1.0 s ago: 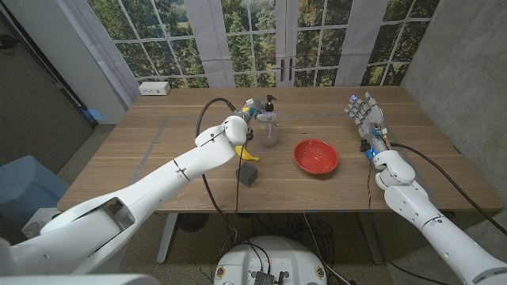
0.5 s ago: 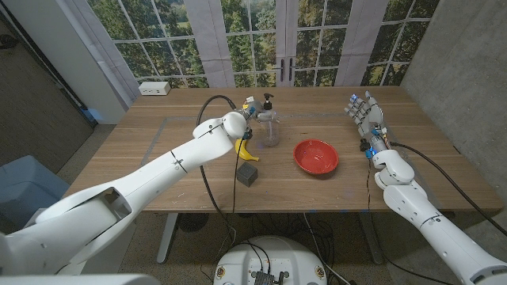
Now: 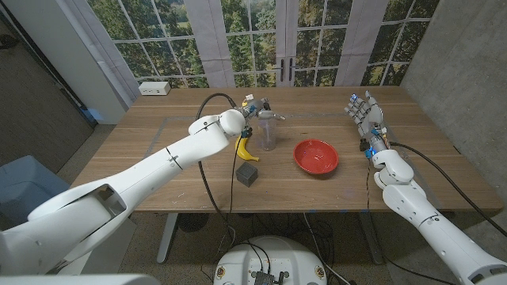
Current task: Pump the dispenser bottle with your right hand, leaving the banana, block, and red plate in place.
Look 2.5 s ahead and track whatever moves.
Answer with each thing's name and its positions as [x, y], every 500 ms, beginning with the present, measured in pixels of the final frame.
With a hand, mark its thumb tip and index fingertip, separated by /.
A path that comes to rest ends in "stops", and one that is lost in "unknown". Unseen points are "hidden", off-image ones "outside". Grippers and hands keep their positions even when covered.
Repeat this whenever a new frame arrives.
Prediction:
left robot hand: [284, 119]/[266, 100] [286, 111]/[269, 94] [287, 97]/[271, 85] [279, 83]/[267, 77] [265, 73]/[262, 79] [252, 70]/[253, 82]

